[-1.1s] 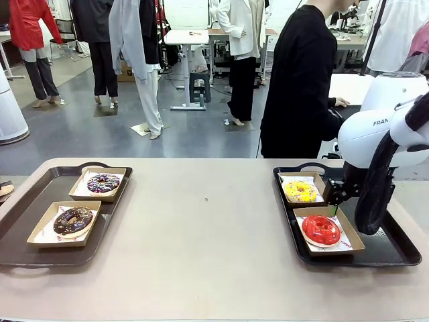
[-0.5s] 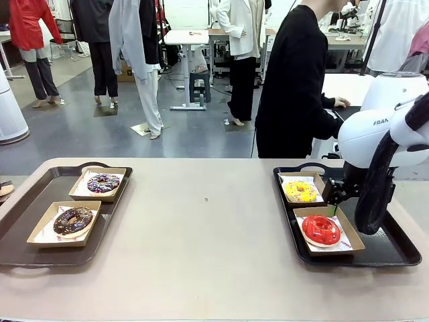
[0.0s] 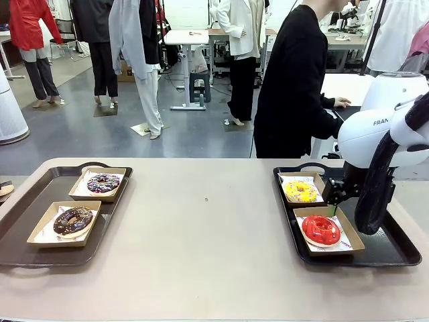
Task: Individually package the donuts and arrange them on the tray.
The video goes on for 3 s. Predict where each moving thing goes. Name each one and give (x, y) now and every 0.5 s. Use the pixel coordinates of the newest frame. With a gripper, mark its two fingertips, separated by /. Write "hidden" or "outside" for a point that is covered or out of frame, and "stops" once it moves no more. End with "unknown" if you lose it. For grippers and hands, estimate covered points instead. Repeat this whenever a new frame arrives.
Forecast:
robot's right gripper: (369, 214)/(334, 213) (369, 214)/(334, 213) (382, 196)/(356, 179) (416, 185)/(418, 156) (424, 187)/(427, 158) (419, 187)/(424, 159) (420, 187)/(424, 159)

